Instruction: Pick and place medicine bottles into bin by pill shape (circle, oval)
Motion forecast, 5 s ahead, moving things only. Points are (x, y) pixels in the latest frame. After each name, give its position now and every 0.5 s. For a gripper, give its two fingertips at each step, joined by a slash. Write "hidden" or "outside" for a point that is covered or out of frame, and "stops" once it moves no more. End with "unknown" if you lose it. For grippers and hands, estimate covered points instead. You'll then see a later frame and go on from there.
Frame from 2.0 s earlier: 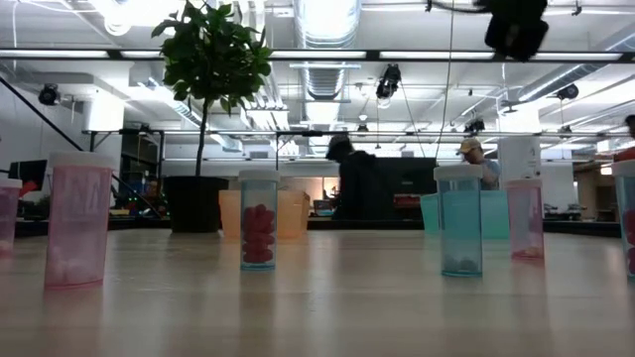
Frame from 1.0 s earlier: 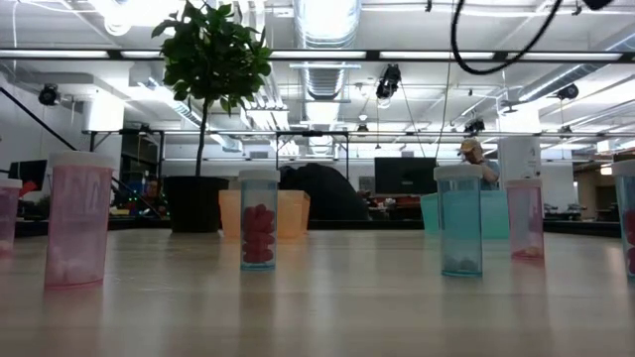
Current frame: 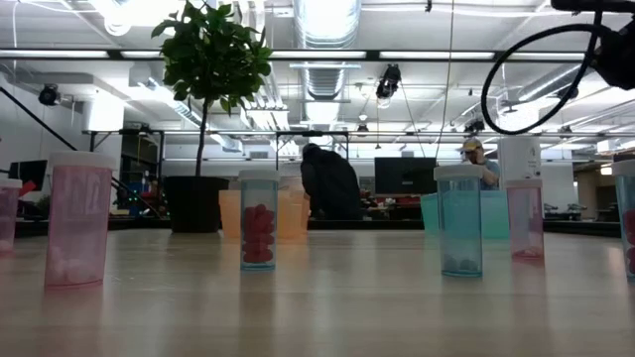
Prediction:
amber pill bottle: hidden hidden hidden hidden hidden (466, 86) (340, 100) (288, 115) (278, 113) (278, 110) (280, 99)
robot's left gripper: outside outside outside outside outside outside (303, 31)/(308, 36) (280, 103)/(288, 113) (274, 112)/(282, 123) (275, 114)/(280, 121) (277, 108)/(283, 114)
robot's right gripper: outside outside outside outside outside (454, 71)/(469, 88) (336, 87)/(348, 101) (287, 99)/(297, 112) (278, 97)/(288, 112) (277, 96)/(287, 111) (274, 75)/(286, 94)

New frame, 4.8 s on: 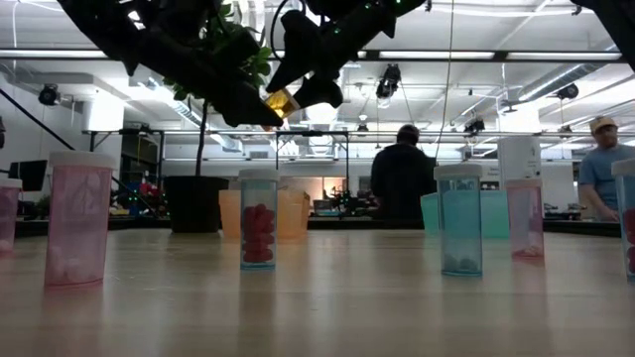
amber pill bottle: (278, 108) (283, 86) (287, 69) (288, 64) (289, 64) (293, 91) (298, 124) (285, 178) hidden hidden hidden
robot's left gripper: (276, 113)/(281, 120) (279, 99)/(286, 103) (286, 79)/(294, 79) (288, 70)/(296, 70) (289, 70)/(296, 70) (286, 74)/(298, 73) (253, 63)/(265, 62) (244, 53)/(255, 50) stops
robot's right gripper: (272, 90)/(286, 109) (286, 41)/(293, 56) (309, 29)/(316, 41) (296, 43)/(308, 58) (284, 52)/(295, 64) (285, 57)/(294, 67) (297, 111)/(308, 116) (276, 174)/(287, 175) (278, 192)/(289, 192) (277, 193)/(291, 193) (280, 164)/(293, 166)

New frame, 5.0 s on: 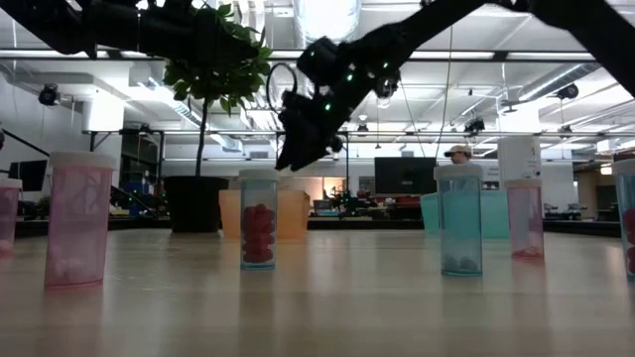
robot's left gripper: (244, 52)/(255, 50) (250, 46)/(257, 41) (258, 16)/outside outside outside (350, 2)/outside outside (283, 92)/(283, 32) (284, 130)/(278, 103) (281, 144)/(272, 125) (283, 140)/(273, 119)
robot's right gripper: (280, 164)/(293, 166) (314, 102)/(319, 106) (403, 79)/(395, 84) (461, 36)/(447, 43) (480, 6)/(462, 15) outside/(466, 9) outside/(465, 10) (477, 3)/(463, 13) (474, 7)/(462, 15) stops

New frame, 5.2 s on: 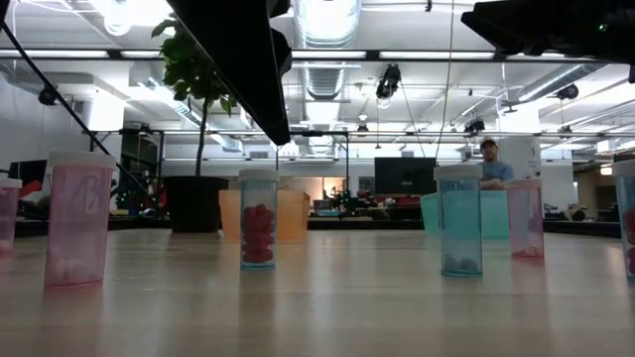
blue bottle with red pills: (259, 220) (259, 220) (259, 220) (259, 220) (259, 220) (271, 186) (286, 143) (291, 124) (281, 141) (270, 158) (259, 178)
robot's left gripper: (284, 140)/(275, 119) (284, 151)/(274, 136) (280, 185)/(269, 182) (276, 188)/(268, 186) (276, 186)/(270, 185) (276, 179)/(274, 177) (295, 108)/(296, 101) (301, 100)/(304, 97) (285, 124)/(290, 124) (268, 146)/(275, 147) (260, 166)/(267, 167)
robot's right gripper: (474, 8)/(461, 17) (474, 8)/(461, 17) (474, 8)/(461, 17) (474, 8)/(462, 17) (474, 8)/(462, 17) (474, 8)/(462, 16) (473, 9)/(461, 17) (469, 16)/(460, 22) (468, 21)/(459, 26) stops

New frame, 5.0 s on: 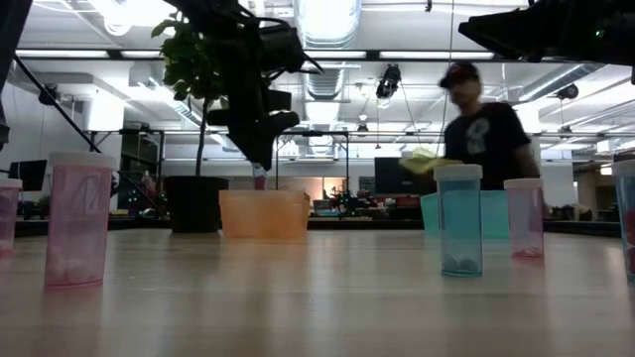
blue bottle with red pills: (259, 178) (255, 191) (252, 197) hidden hidden hidden hidden hidden hidden hidden hidden
robot's left gripper: (260, 166)/(267, 167) (256, 177)/(263, 179) (249, 186)/(256, 188) (254, 186)/(261, 188) (259, 194)/(265, 196) (258, 196)/(266, 199) (259, 181)/(270, 183) (278, 115)/(287, 112) outside outside outside
robot's right gripper: (468, 22)/(459, 28) (468, 22)/(459, 27) (468, 22)/(459, 28) (468, 22)/(459, 27) (468, 22)/(459, 27) (468, 22)/(459, 27) (468, 22)/(459, 27) (469, 24)/(456, 41) (471, 2)/(454, 40) (505, 18)/(496, 67) (511, 73)/(536, 102)

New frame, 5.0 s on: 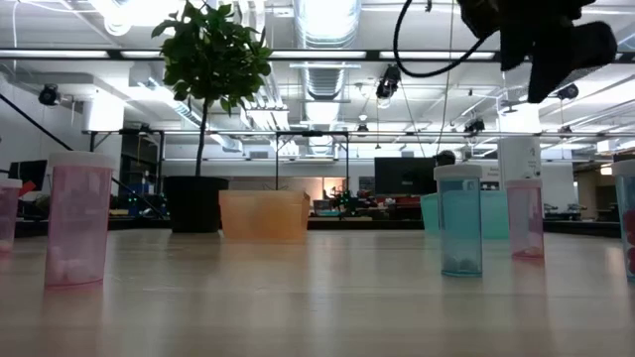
pink pill bottle: (526, 219) (526, 219) (526, 219) (526, 219) (517, 210) (467, 169) (418, 128) (439, 145) (454, 163) hidden hidden
robot's left gripper: outside outside outside outside outside stops
robot's right gripper: (511, 73)/(536, 102) (506, 123)/(541, 136) (515, 187)/(547, 186) (518, 214)/(539, 209) (519, 212)/(532, 210) (459, 146)/(472, 150) (414, 126)/(422, 129) (436, 142)/(442, 143) (451, 162)/(456, 162) (466, 187)/(471, 187) (468, 207)/(473, 206)

